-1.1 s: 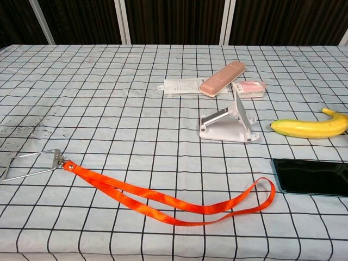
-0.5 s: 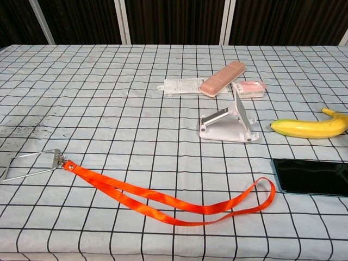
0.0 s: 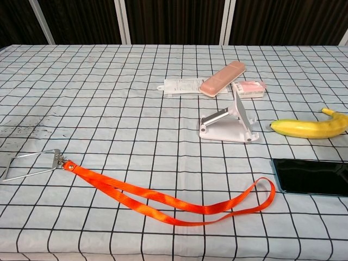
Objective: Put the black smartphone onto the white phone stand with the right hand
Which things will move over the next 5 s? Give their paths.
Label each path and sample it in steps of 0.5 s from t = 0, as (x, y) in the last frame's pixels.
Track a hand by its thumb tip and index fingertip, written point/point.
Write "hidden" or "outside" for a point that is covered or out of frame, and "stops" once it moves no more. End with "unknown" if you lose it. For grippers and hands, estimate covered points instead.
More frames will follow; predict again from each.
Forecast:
black smartphone: (322, 178) (322, 178) (322, 178) (322, 178) (322, 178) (322, 178) (322, 178) (322, 177) (320, 170) (313, 121) (303, 49)
right robot hand: outside (347, 198)/(334, 125) (345, 204)/(315, 140) (335, 199)/(309, 145) (332, 198)/(309, 150) (331, 198)/(311, 157) (330, 198)/(312, 160) (328, 197)/(312, 160) (327, 190)/(312, 154) (318, 140)/(314, 114) (305, 66)/(304, 50)

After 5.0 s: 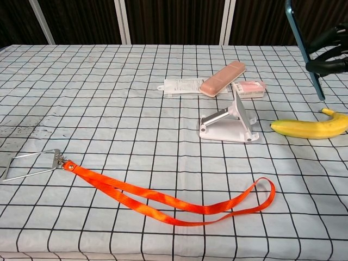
black smartphone: (304, 49) (279, 51) (259, 63) (251, 73) (248, 83) (246, 93) (245, 93) (243, 97) (240, 99) stops
right robot hand: (307, 66)/(306, 49) (280, 68)/(278, 54) (258, 83)/(259, 66) (250, 92)/(251, 75) (247, 100)/(248, 84) (245, 109)/(246, 93) (244, 109)/(245, 93) (242, 113)/(244, 95) (241, 122)/(252, 85) (251, 125)/(269, 74) (282, 122)/(293, 63)

